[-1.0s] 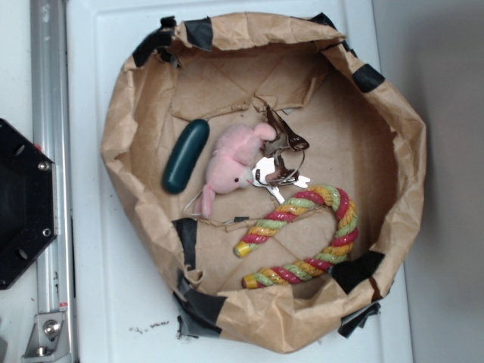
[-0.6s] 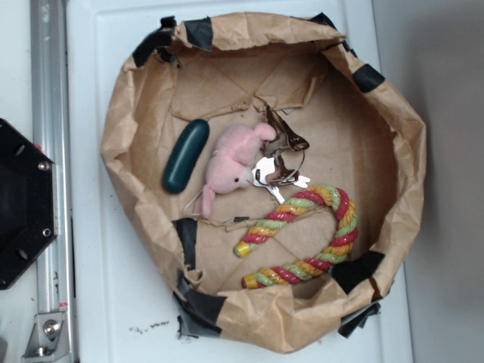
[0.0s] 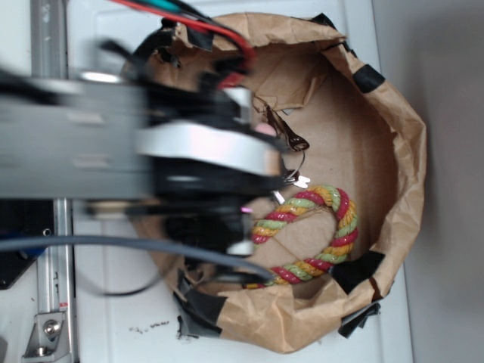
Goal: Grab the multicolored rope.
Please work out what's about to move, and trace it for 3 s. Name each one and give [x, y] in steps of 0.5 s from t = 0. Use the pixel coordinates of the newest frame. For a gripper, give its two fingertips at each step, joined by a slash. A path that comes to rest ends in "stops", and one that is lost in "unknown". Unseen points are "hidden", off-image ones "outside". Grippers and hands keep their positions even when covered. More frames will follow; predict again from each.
multicolored rope: [304, 236] [304, 236] [304, 236] [305, 237] [311, 237] [316, 243] [313, 247]
bunch of metal keys: [281, 156] [281, 156] [281, 156] [277, 156] [275, 160] [274, 163] [271, 163]
robot's right gripper: [201, 135]/[197, 230] [353, 156]/[343, 228] [352, 195]/[332, 257] [308, 192]/[287, 258] [352, 195]/[338, 259] [341, 198]/[332, 243] [310, 206]/[304, 234]

